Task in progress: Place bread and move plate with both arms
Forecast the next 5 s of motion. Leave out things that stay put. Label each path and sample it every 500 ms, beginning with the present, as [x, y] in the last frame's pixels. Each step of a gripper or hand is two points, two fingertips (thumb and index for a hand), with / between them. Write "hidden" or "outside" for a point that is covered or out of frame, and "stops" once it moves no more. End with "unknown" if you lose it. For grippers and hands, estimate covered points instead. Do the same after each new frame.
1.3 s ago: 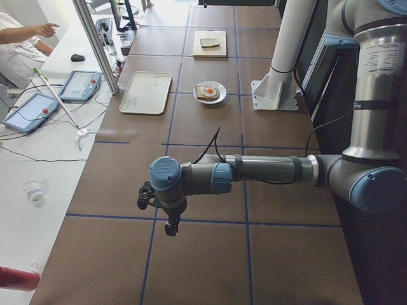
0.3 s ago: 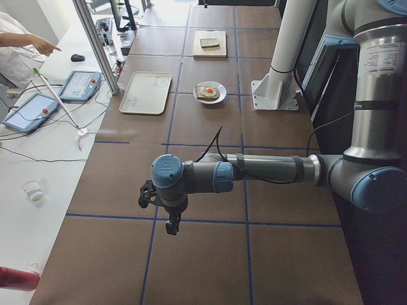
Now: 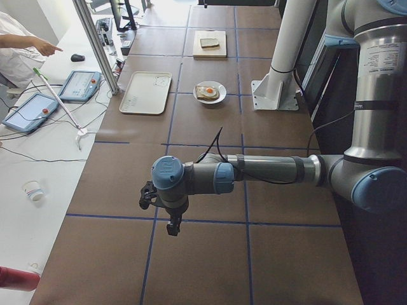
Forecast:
hand on the left: [53, 51]/[63, 51] [51, 51]/[58, 52] [49, 52]/[54, 54] [47, 53]/[49, 55] stops
robot's right gripper: [205, 8]/[204, 2] [205, 10]/[205, 5] [204, 19]/[204, 14] [205, 31]/[206, 28] [207, 36]/[208, 32] [208, 38]/[208, 33] [209, 39]/[209, 36] [209, 41]/[209, 38] [210, 40]/[210, 39] [210, 39]/[210, 38] [205, 38]/[205, 38]

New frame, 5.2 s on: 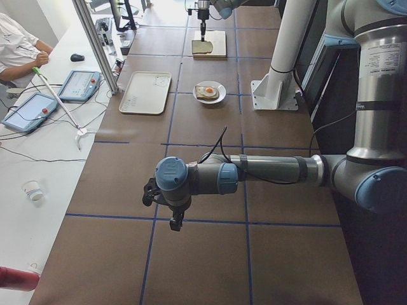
plain bread slice: [202, 47] [205, 63] [208, 79] [208, 84] [208, 87] stops
hand on the left: [46, 53]/[48, 55] [46, 53]/[49, 55] [46, 53]/[49, 55] [46, 53]/[49, 55] [46, 53]/[49, 55] [46, 53]/[49, 55] [47, 53]/[49, 55] [47, 53]/[50, 55] [43, 48]/[45, 51] [36, 41]/[39, 44] [25, 31]/[28, 32]
robot's left gripper: [181, 225]/[187, 202] [181, 225]/[187, 202] [181, 225]/[187, 201] [180, 223]/[187, 200] [180, 223]/[187, 199] [180, 222]/[187, 199] [180, 221]/[186, 198] [180, 221]/[186, 197] [178, 198]/[182, 176] [193, 149]/[195, 132] [200, 115]/[198, 100]
robot's right gripper: [203, 41]/[203, 41] [207, 60]/[207, 60] [209, 76]/[209, 76] [210, 81]/[210, 80] [210, 82]/[210, 82] [208, 83]/[208, 82] [207, 83]/[207, 83] [209, 84]/[207, 82] [209, 74]/[208, 71] [203, 52]/[204, 50] [198, 37]/[200, 34]

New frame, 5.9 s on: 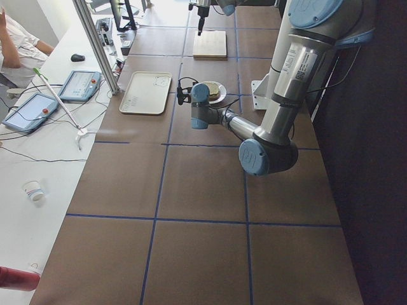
robot's left gripper: [196, 105]/[195, 90] [206, 105]/[204, 90] [211, 107]/[209, 94] [211, 106]/[210, 95] [212, 106]/[211, 96] [212, 105]/[212, 98] [213, 104]/[212, 99] [213, 103]/[213, 101] [214, 102]/[213, 100] [213, 100]/[213, 99] [212, 96]/[212, 96]

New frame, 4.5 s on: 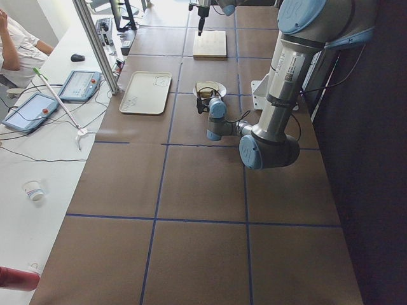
plain bread slice: [207, 88] [206, 87] [188, 77] [169, 70] [157, 76] [150, 80] [149, 83] [147, 86] stops
round white plate: [209, 91] [209, 90] [191, 80] [173, 73] [161, 79] [155, 83] [153, 85] [151, 88] stops
toast with fried egg: [207, 91] [206, 90] [188, 81] [170, 73] [158, 79] [151, 84] [149, 87] [148, 90] stops
hand on the left: [3, 14]/[1, 10] [3, 14]/[1, 10] [4, 14]/[2, 9] [4, 13]/[3, 9] [6, 12]/[8, 8] [8, 12]/[11, 8] outside outside outside outside outside
robot's left gripper: [213, 100]/[213, 99] [212, 96]/[212, 96] [201, 89]/[201, 88] [178, 80]/[178, 80] [165, 81]/[165, 81] [160, 90]/[160, 90] [159, 93]/[158, 93] [159, 96]/[159, 95] [160, 98]/[159, 95] [162, 99]/[158, 92] [166, 97]/[162, 88]

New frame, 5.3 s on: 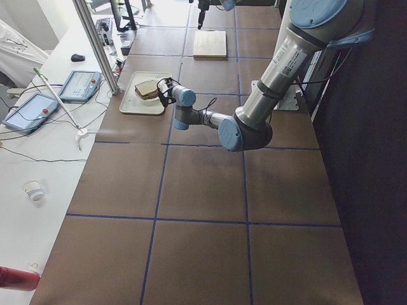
robot's left gripper: [171, 93]/[167, 83] [162, 105]/[158, 93] [142, 140]/[143, 126] [130, 180]/[135, 165] [124, 217]/[133, 200] [152, 222]/[161, 199] [180, 218]/[186, 195] [177, 225]/[182, 201] [174, 226]/[180, 203] [177, 215]/[183, 193] [182, 217]/[187, 194]
robot's right gripper: [198, 29]/[200, 26] [195, 20]/[196, 17] [197, 14]/[197, 9] [201, 10]/[201, 5] [204, 5]/[203, 0] [206, 3]/outside [208, 2]/outside stops

